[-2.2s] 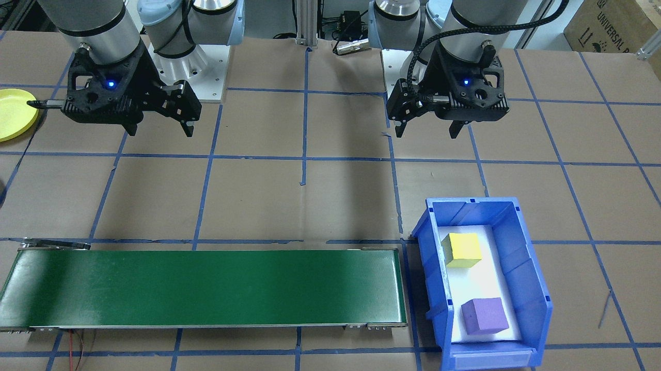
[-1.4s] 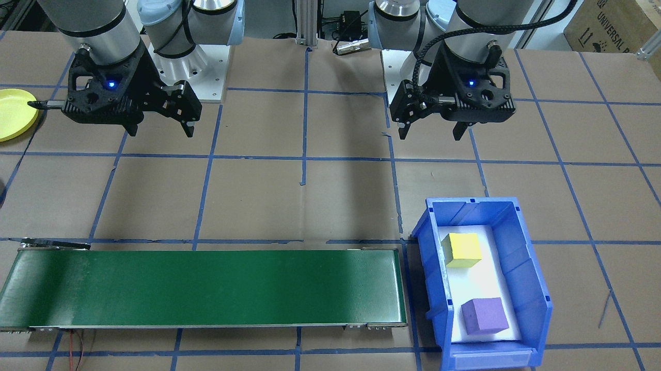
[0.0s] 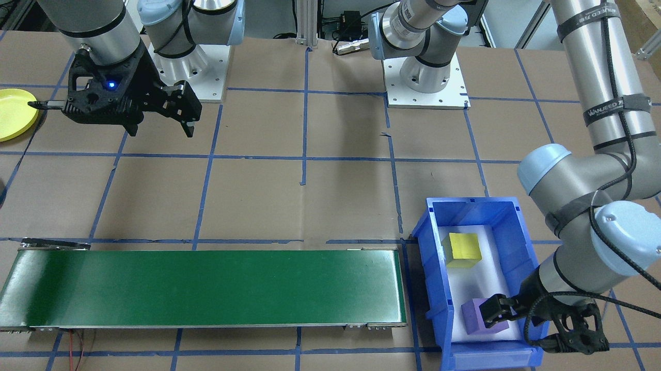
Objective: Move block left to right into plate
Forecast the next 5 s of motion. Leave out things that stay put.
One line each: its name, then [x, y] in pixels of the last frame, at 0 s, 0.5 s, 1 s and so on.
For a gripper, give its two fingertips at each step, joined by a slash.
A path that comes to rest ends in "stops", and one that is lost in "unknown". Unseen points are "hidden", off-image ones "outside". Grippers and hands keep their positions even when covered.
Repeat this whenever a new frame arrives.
purple block: [484, 315] [484, 315] [484, 315] [484, 313] [484, 301] [484, 290] [402, 282] [377, 282] [359, 283] [343, 283] [327, 282]
robot's left gripper: [532, 321]/[488, 322] [520, 331]/[478, 333] [508, 328]/[468, 329] [490, 325]/[468, 325] [497, 323]/[474, 324] [487, 296]/[460, 297] [410, 282]/[383, 282] [390, 287]/[347, 284] [390, 285]/[346, 282] [406, 258]/[358, 255] [470, 252]/[423, 249]

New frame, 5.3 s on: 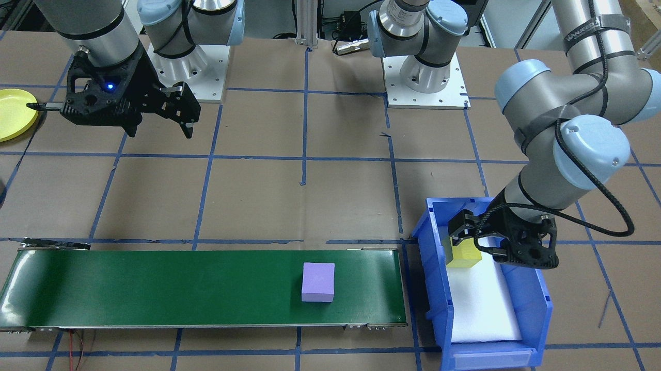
purple block: [318, 281] [302, 282] [286, 282] [269, 282] [253, 282] [236, 282] [219, 282] [203, 282] [187, 282] [169, 282] [152, 283]
robot's left gripper: [497, 248]/[457, 243] [493, 241]/[457, 238] [490, 253]/[455, 250] [484, 255]/[450, 252] [484, 256]/[451, 254] [488, 256]/[454, 253] [489, 253]/[455, 251] [483, 252]/[449, 249] [477, 254]/[444, 250] stops
robot's right gripper: [188, 134]/[136, 133] [188, 134]/[136, 133] [178, 135]/[124, 133] [148, 172]/[96, 176] [91, 223]/[48, 227] [82, 254]/[43, 261] [87, 277]/[51, 285] [91, 278]/[55, 285] [97, 276]/[63, 283] stops

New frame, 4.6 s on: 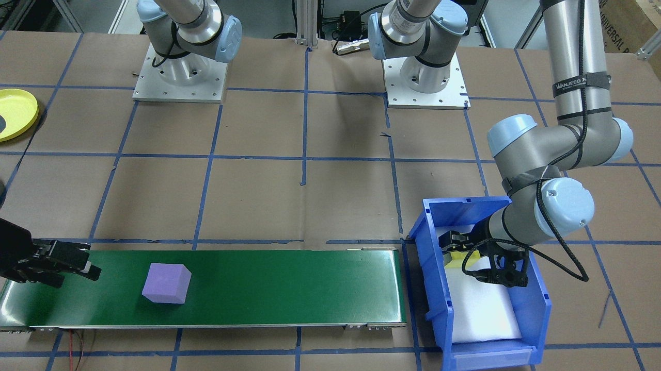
purple block: [166, 282] [149, 283] [132, 283] [114, 283] [96, 283] hidden hidden hidden hidden hidden hidden
yellow block: [463, 249] [464, 250] [464, 250] [466, 254] [470, 262] [452, 269] [418, 274] [385, 279] [360, 281] [344, 281] [328, 281]
robot's left gripper: [476, 255]/[444, 252] [475, 257]/[444, 253] [470, 257]/[450, 255] [480, 262]/[459, 260] [490, 263]/[466, 261] [450, 271]/[424, 270] [395, 281]/[369, 280] [396, 286]/[353, 282] [405, 264]/[357, 259] [431, 175]/[378, 169] [444, 146]/[393, 139]
robot's right gripper: [99, 276]/[64, 283] [100, 275]/[66, 282] [102, 275]/[69, 280] [100, 279]/[68, 281] [101, 285]/[69, 286] [98, 288]/[68, 288] [74, 283]/[66, 283] [33, 266]/[23, 267] outside outside outside

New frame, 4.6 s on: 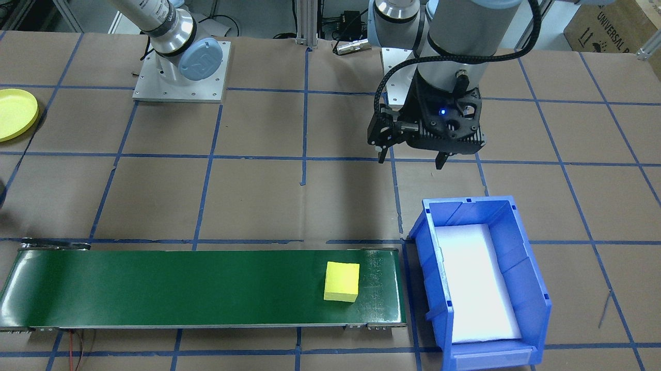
yellow block: [342, 281] [325, 281] [308, 282] [291, 282] [274, 282] [257, 282] [240, 282] [224, 282] [207, 282] [190, 282] [172, 282]
robot's left gripper: [435, 165]/[382, 159] [445, 146]/[394, 139] [448, 141]/[397, 134] [452, 142]/[401, 136] [456, 142]/[404, 136] [463, 146]/[413, 141] [472, 158]/[421, 154] [473, 168]/[422, 164] [485, 163]/[434, 161] [480, 127]/[428, 123] [460, 122]/[409, 116]
robot's right gripper: outside outside outside outside [68, 240]/[32, 245] [102, 264]/[69, 266] [114, 271]/[82, 271] [120, 271]/[87, 274] [126, 272]/[94, 278] stops

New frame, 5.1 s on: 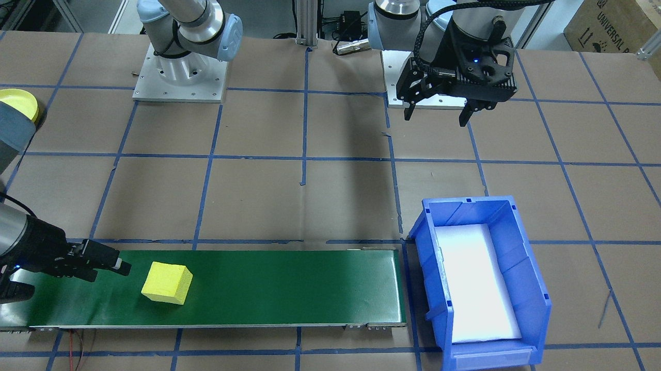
yellow block: [167, 282] [149, 283] [132, 284] [116, 284] [95, 275] [74, 266] [57, 258] hidden hidden hidden hidden
robot's right gripper: [129, 271]/[98, 277] [129, 272]/[97, 276] [128, 272]/[97, 275] [124, 282]/[93, 281] [118, 290]/[85, 288] [104, 285]/[93, 284] [68, 257]/[56, 258] [4, 180]/outside outside [2, 113]/outside [7, 111]/outside

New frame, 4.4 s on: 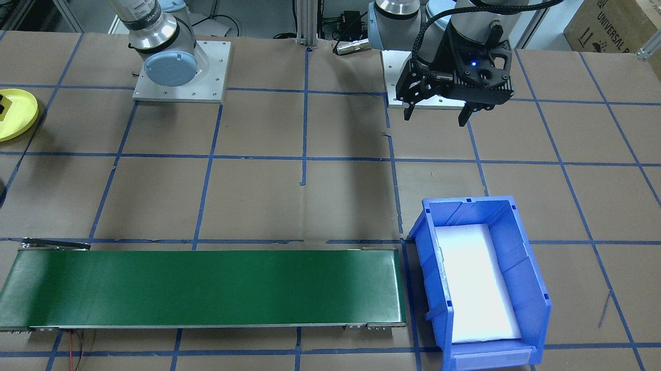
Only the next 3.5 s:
robot's right gripper: [2, 114]/outside [7, 111]/outside [8, 113]/outside [3, 114]/outside [31, 139]/outside [135, 156]/[87, 155] [200, 128]/[149, 127] [191, 105]/[140, 102]

